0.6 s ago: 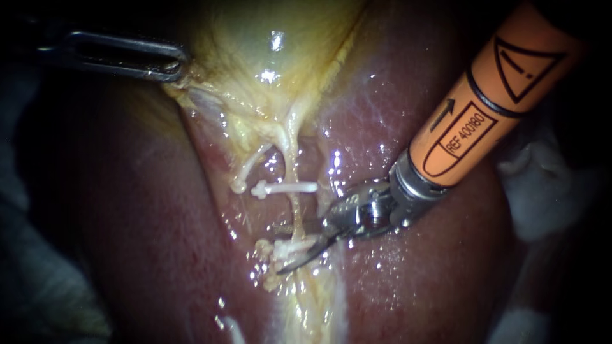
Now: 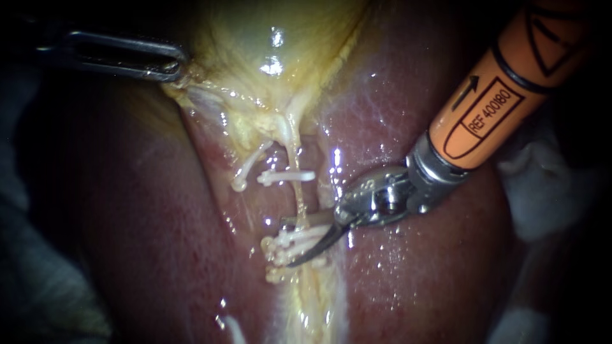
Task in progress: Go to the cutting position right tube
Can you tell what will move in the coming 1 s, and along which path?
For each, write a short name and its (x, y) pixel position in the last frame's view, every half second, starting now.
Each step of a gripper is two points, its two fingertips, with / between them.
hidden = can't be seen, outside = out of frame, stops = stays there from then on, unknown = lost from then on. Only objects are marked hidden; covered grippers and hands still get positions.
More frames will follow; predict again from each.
right gripper: (285, 267)/(279, 222) (267, 252)/(258, 210) (243, 241)/(234, 200)

